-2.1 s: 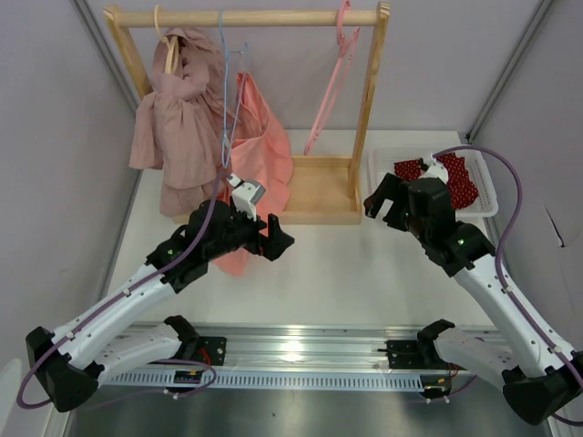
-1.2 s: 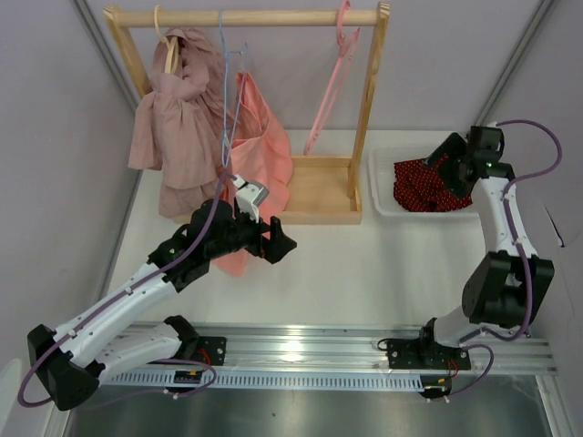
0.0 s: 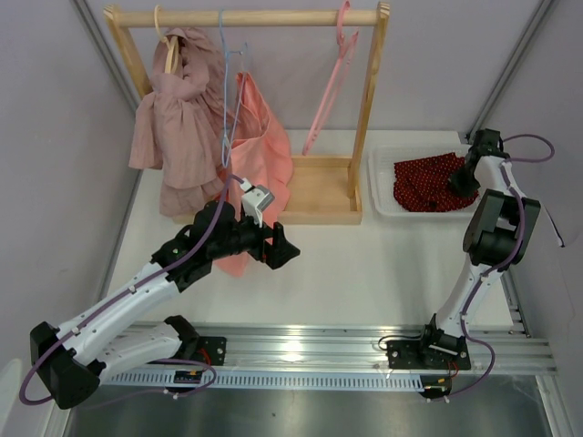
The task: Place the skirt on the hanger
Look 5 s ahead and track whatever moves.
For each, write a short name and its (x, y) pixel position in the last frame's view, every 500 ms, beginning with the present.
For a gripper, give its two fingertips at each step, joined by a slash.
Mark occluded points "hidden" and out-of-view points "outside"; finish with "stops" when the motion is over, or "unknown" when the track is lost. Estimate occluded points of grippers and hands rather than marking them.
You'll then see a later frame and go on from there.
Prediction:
red polka-dot skirt: (435, 183) (438, 176) (446, 150) (428, 154) (372, 215) (345, 228) stops
robot's left gripper: (277, 235)/(299, 251) (277, 235)/(299, 251) (277, 235)/(298, 252) (276, 236)/(298, 253) (281, 233)/(302, 246) (296, 244)/(314, 256) (312, 252)/(325, 256) (325, 243)/(331, 243) (330, 256)/(335, 250) (325, 262)/(330, 253) (319, 268)/(324, 260)
robot's right gripper: (453, 190)/(459, 195) (462, 159)/(462, 159) (470, 96)/(470, 96) (462, 75)/(462, 75) (377, 161)/(377, 161) (358, 185)/(358, 185) (356, 185)/(356, 185) stops

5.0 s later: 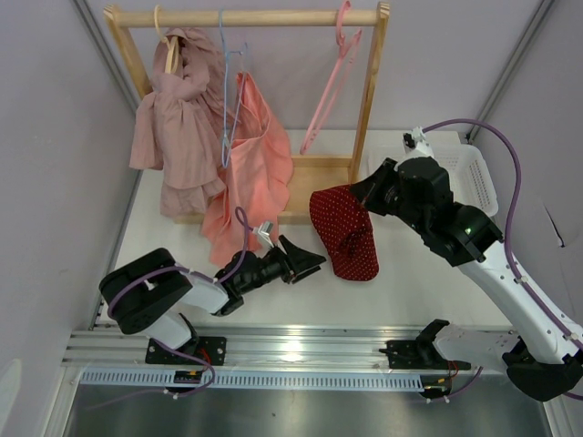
red polka-dot skirt: (345, 231) (344, 232) (344, 232) (344, 233) (329, 242) (306, 257) stops
robot's left gripper: (320, 266)/(325, 258) (324, 255)/(329, 247) (328, 242)/(332, 236) (330, 235)/(330, 234) (297, 211)/(297, 211) (283, 235)/(283, 235) (274, 247)/(274, 247) stops
robot's right gripper: (353, 187)/(353, 187) (352, 189)/(352, 189) (351, 189)/(351, 189) (351, 188)/(351, 188) (351, 207)/(351, 207) (330, 223)/(352, 228) (361, 245)/(377, 253) (362, 247)/(372, 254) (357, 248)/(365, 254) (358, 248)/(363, 252) (361, 245)/(361, 245)

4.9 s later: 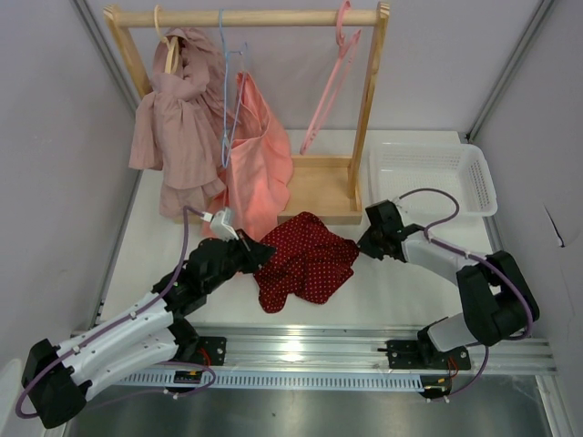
red polka-dot skirt: (305, 261) (305, 249) (316, 206) (321, 213) (324, 256) (318, 265) (316, 266) (314, 279) stops
robot's left gripper: (273, 248)/(273, 248) (259, 219)/(259, 219) (250, 184)/(250, 184) (244, 198)/(244, 198) (241, 220)/(241, 220) (267, 212)/(267, 212) (267, 222)/(267, 222) (263, 262)/(264, 261) (256, 272)/(266, 267) (253, 272)/(264, 268) (248, 257)/(260, 257)
robot's right gripper: (360, 247)/(360, 247) (376, 197)/(376, 197) (411, 144)/(411, 144) (427, 157)/(427, 157) (421, 174)/(421, 174) (394, 189)/(394, 189) (391, 215)/(391, 215) (386, 262)/(386, 262) (380, 264)/(397, 271) (377, 253)/(395, 261) (373, 244)/(391, 252)

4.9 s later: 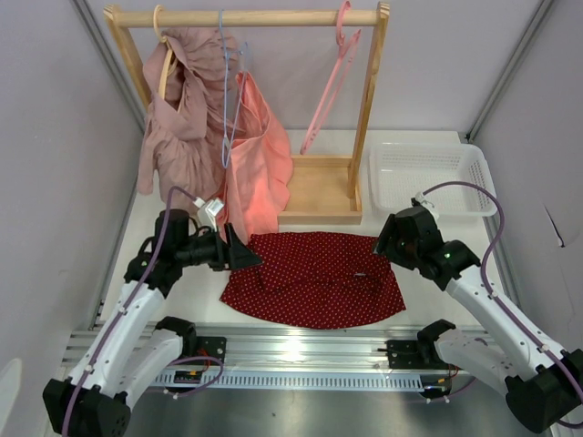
pink plastic hanger: (333, 77) (333, 77) (333, 77) (333, 77) (334, 77) (334, 75) (329, 74) (322, 71) (315, 73) (308, 83) (298, 120)
robot's left gripper: (249, 261)/(261, 260) (231, 202)/(244, 213) (244, 97)/(266, 116) (295, 65)/(325, 77) (314, 84)/(343, 97) (323, 90)/(334, 96) (324, 83)/(324, 83) (317, 82)/(317, 82) (308, 84)/(308, 84) (297, 100)/(297, 100) (275, 138)/(275, 138)
robot's right gripper: (373, 246)/(392, 254) (370, 235)/(389, 242) (371, 230)/(390, 238) (371, 227)/(391, 234) stops

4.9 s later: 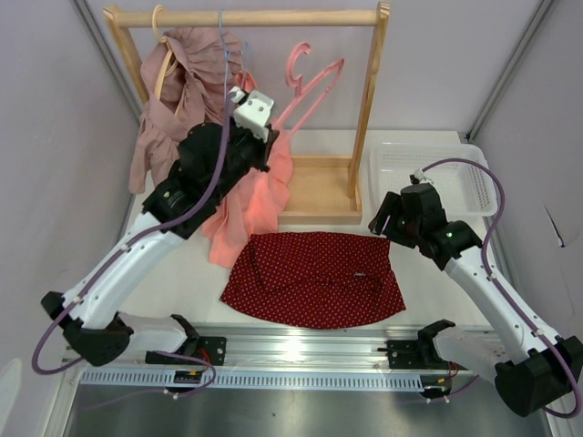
pink plastic hanger: (297, 111) (305, 195) (326, 258) (329, 283) (328, 282) (327, 280) (326, 281) (324, 282) (322, 282) (321, 279) (319, 271)
robot's left gripper: (278, 131)/(278, 131) (282, 205)/(282, 205) (307, 256)/(307, 256) (307, 280)/(307, 280) (306, 278)/(306, 278) (307, 277)/(307, 277) (303, 279)/(303, 279) (301, 280)/(301, 280) (300, 281)/(300, 281) (298, 280)/(298, 280) (294, 273)/(294, 273)
robot's right gripper: (371, 225)/(392, 232) (378, 222)/(398, 230) (380, 229)/(399, 236) (374, 262)/(392, 269) (373, 272)/(390, 279) (372, 268)/(390, 277) (375, 280)/(392, 289) (374, 281)/(389, 291) (377, 274)/(382, 277) (381, 273)/(381, 273) (382, 270)/(382, 270)

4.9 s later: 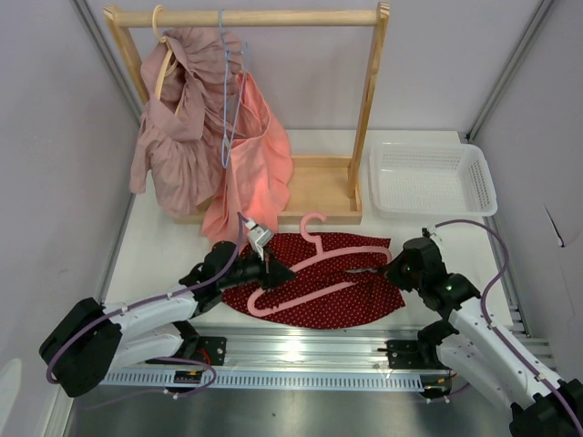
red polka-dot skirt: (315, 280) (316, 280) (316, 280) (317, 278) (320, 274) (324, 272) (328, 272) (331, 273) (329, 267) stops
pink plastic hanger: (319, 271) (318, 269) (315, 263) (312, 256) (315, 249) (320, 249) (325, 249) (328, 249) (328, 242) stops
robot's left gripper: (294, 273)/(294, 273) (293, 270)/(293, 270) (288, 263)/(288, 263) (288, 259)/(288, 259) (291, 253)/(291, 253) (295, 254)/(296, 255) (300, 248)/(301, 251) (299, 250)/(302, 254) (305, 245)/(305, 245) stops
robot's right gripper: (382, 270)/(382, 270) (385, 267)/(385, 267) (389, 263)/(389, 263) (391, 262)/(391, 262) (391, 257)/(391, 257) (395, 249)/(395, 249) (395, 247)/(395, 247) (396, 244)/(396, 244) (394, 254)/(400, 259) (351, 265)/(366, 272) (325, 258)/(339, 270)

